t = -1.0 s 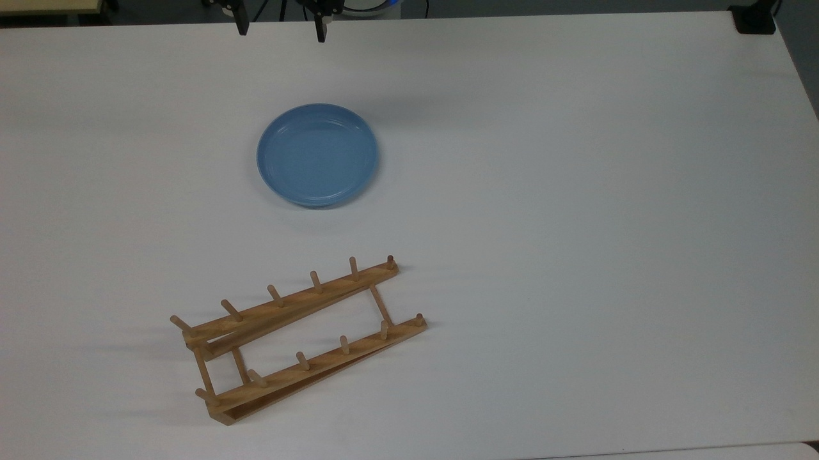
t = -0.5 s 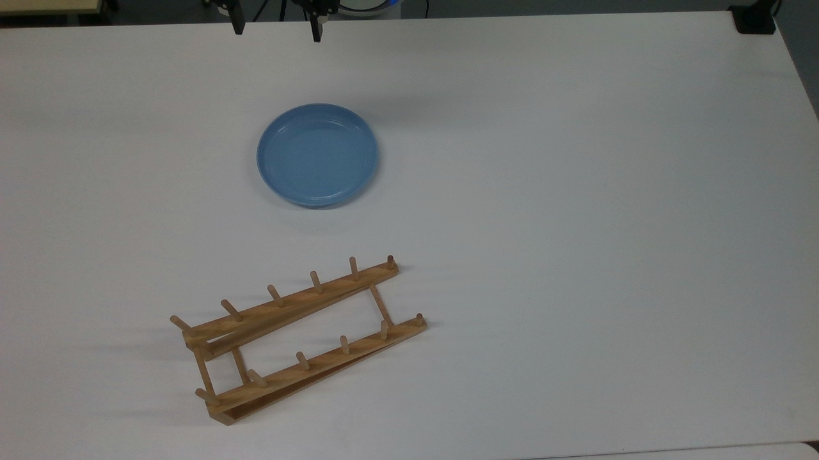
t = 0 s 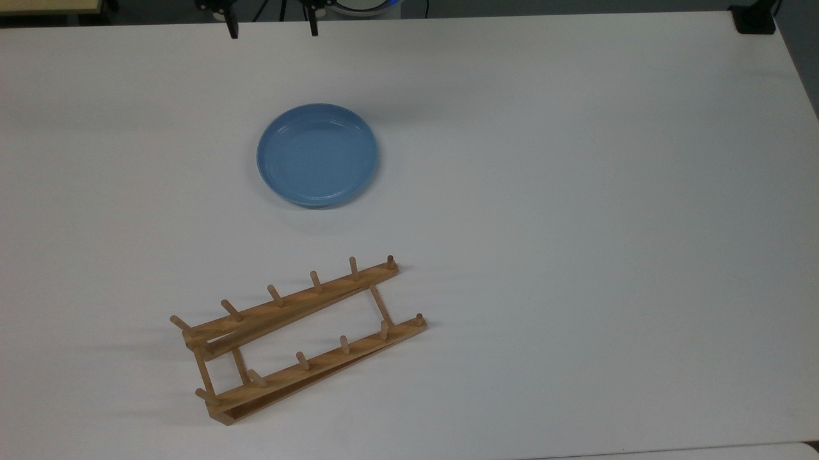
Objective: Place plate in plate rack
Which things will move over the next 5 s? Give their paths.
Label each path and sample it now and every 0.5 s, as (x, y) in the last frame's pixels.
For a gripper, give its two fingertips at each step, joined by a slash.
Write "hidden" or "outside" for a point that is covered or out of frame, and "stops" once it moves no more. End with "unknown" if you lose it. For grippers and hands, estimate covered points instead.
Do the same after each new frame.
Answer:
blue plate: (317, 155) (317, 155) (317, 155) (317, 155) (320, 160) (318, 181) (315, 184) (312, 146) (303, 161) (298, 194) (323, 246)
gripper: (240, 33)/(312, 34) (181, 59)/(250, 50) (205, 129)/(265, 127) (227, 168)/(279, 166) (251, 183)/(286, 186) (256, 189)/(260, 189) (249, 178)/(252, 178) (239, 129)/(242, 130) (228, 115)/(232, 116) (214, 119)/(217, 122) (274, 175)/(277, 177)

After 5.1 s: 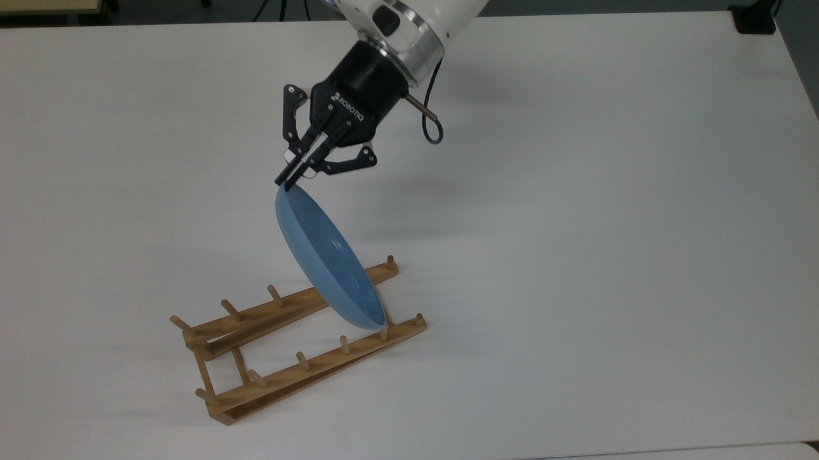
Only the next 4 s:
blue plate: (330, 257) (329, 270) (338, 284) (340, 290) (344, 298) stops
gripper: (277, 183)/(280, 186) (283, 195)/(286, 198) (295, 212)/(297, 215) (297, 218)/(306, 227) (280, 188)/(325, 239) (288, 157)/(334, 212) (294, 111)/(340, 159) (274, 47)/(326, 82) (234, 46)/(307, 53)

